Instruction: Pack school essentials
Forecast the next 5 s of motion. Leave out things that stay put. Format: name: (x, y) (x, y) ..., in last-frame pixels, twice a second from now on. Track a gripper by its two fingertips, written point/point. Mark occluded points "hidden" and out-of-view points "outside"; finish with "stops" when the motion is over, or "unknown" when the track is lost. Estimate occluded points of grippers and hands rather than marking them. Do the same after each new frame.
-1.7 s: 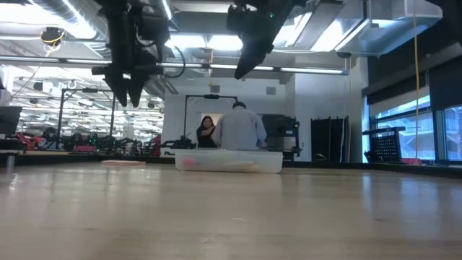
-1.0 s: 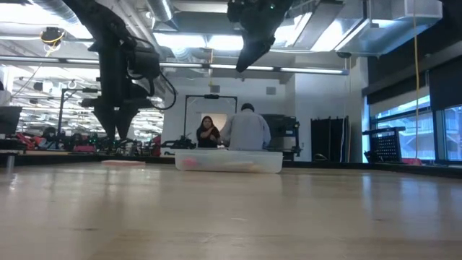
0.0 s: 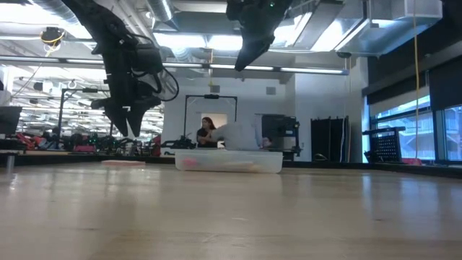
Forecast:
robot's left gripper: (127, 135)/(137, 136) (119, 137)/(129, 138) (118, 137)/(130, 138) (107, 139)/(132, 140) (107, 154)/(129, 157) (108, 158)/(129, 162) (107, 158)/(129, 162) (110, 160)/(133, 161) (111, 161)/(135, 161) (108, 161)/(134, 163) (106, 158)/(132, 160)

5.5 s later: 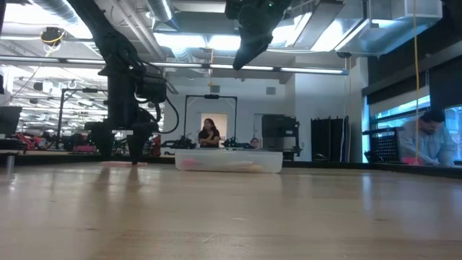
pink sticky note pad: (124, 164) (125, 164) (126, 163) (127, 161) (132, 151) (142, 127) (161, 103) (212, 79) (231, 107) (238, 128) (239, 134)
robot's left gripper: (109, 162)/(134, 164) (110, 166)/(136, 168) (111, 166)/(136, 168) (112, 166)/(135, 168) (111, 161)/(132, 163) (115, 140)/(134, 138) (154, 112)/(166, 102) (206, 92)/(215, 82) (226, 119)/(235, 116) (232, 139)/(241, 139) (232, 140)/(241, 141)
robot's right gripper: (236, 68)/(237, 69) (234, 67)/(235, 68) (234, 66)/(235, 68) (233, 66)/(235, 68) (232, 65)/(233, 67) (246, 60)/(247, 62) (289, 55)/(289, 56) (310, 48)/(308, 51) (311, 48)/(309, 51) (308, 48)/(306, 51) (301, 46)/(300, 49)

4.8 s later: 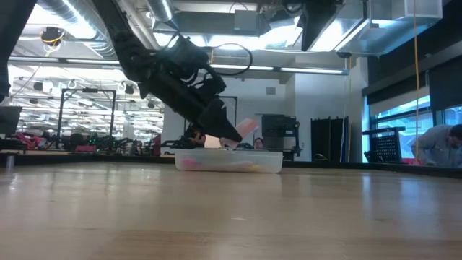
pink sticky note pad: (239, 134) (238, 135) (238, 137) (236, 152) (235, 162) stops
robot's left gripper: (233, 139)/(241, 140) (232, 140)/(240, 141) (231, 141)/(240, 142) (229, 142)/(239, 143) (217, 130)/(229, 126) (181, 119)/(199, 109) (162, 130)/(183, 122) (163, 130)/(183, 121) (160, 144)/(182, 137) (156, 149)/(179, 146) (163, 152)/(185, 145)
robot's right gripper: (307, 48)/(305, 51) (290, 43)/(289, 46) (275, 36)/(275, 39) (273, 35)/(273, 38) (272, 35)/(272, 38) (272, 35)/(272, 38) (266, 31)/(266, 34) (260, 69)/(263, 70) (269, 114)/(272, 116) (273, 149)/(277, 149) (274, 160)/(278, 161)

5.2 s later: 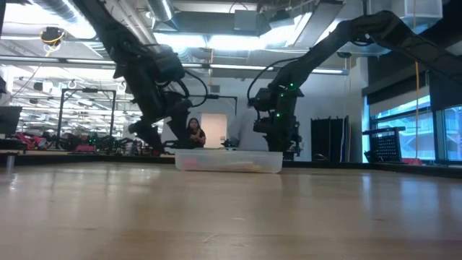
pink sticky note pad: (235, 162) (235, 162) (236, 162) (235, 162) (233, 162) (233, 162) (232, 162) (229, 162) (226, 162) (220, 162) (216, 161)
clear plastic pencil box with hinged lid: (228, 160) (228, 160) (229, 160) (228, 159) (225, 154) (224, 146) (224, 142) (223, 141) (221, 140) (215, 141) (210, 140)
robot's left gripper: (165, 153)/(187, 146) (165, 151)/(188, 146) (165, 161)/(189, 157) (166, 160)/(190, 156) (164, 161)/(188, 157) (164, 161)/(187, 158) (164, 161)/(187, 158) (165, 161)/(187, 159) (166, 160)/(185, 160) (169, 148)/(183, 147) (168, 143)/(179, 143)
robot's right gripper: (272, 160)/(276, 160) (266, 158)/(270, 159) (266, 158)/(270, 159) (261, 156)/(264, 158) (255, 152)/(258, 155) (252, 141)/(254, 144) (252, 132)/(253, 136) (252, 132)/(251, 134) (255, 128)/(252, 131) (258, 128)/(255, 131) (256, 125)/(252, 128)

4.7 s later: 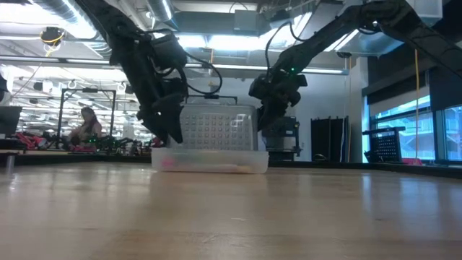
pink sticky note pad: (218, 162) (214, 161) (210, 161) (206, 161) stops
clear plastic pencil box with hinged lid: (212, 141) (209, 139) (206, 137) (203, 136) (197, 139) (195, 150) (193, 154) stops
robot's left gripper: (169, 143)/(181, 142) (168, 143)/(178, 143) (163, 144)/(170, 144) (163, 129)/(169, 128) (150, 135)/(152, 132) (105, 141)/(102, 133) (152, 111)/(146, 97) (158, 126)/(150, 116) (159, 137)/(151, 130) (159, 137)/(150, 130) (162, 111)/(153, 99)
robot's right gripper: (257, 126)/(254, 129) (255, 124)/(251, 128) (255, 124)/(251, 128) (254, 123)/(250, 127) (252, 120)/(247, 125) (258, 123)/(253, 128) (246, 128)/(243, 131) (240, 131)/(238, 132) (228, 128)/(226, 130) (228, 139)/(226, 141) (232, 105)/(230, 107)

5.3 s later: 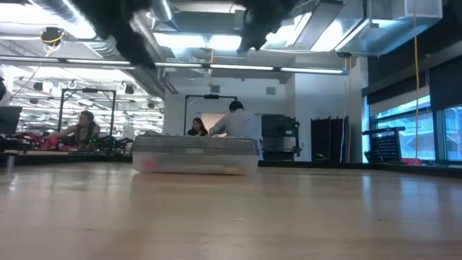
robot's left gripper: (155, 72)/(141, 52) (120, 33)/(102, 7) (114, 10)/outside (105, 9)/outside (112, 16)/outside (119, 35)/(88, 12) (124, 60)/(96, 40) stops
robot's right gripper: (241, 50)/(239, 55) (287, 16)/(285, 22) (334, 1)/(330, 9) (358, 5)/(353, 13) (378, 10)/(372, 18) (369, 35)/(363, 42) (362, 66)/(357, 71) stops

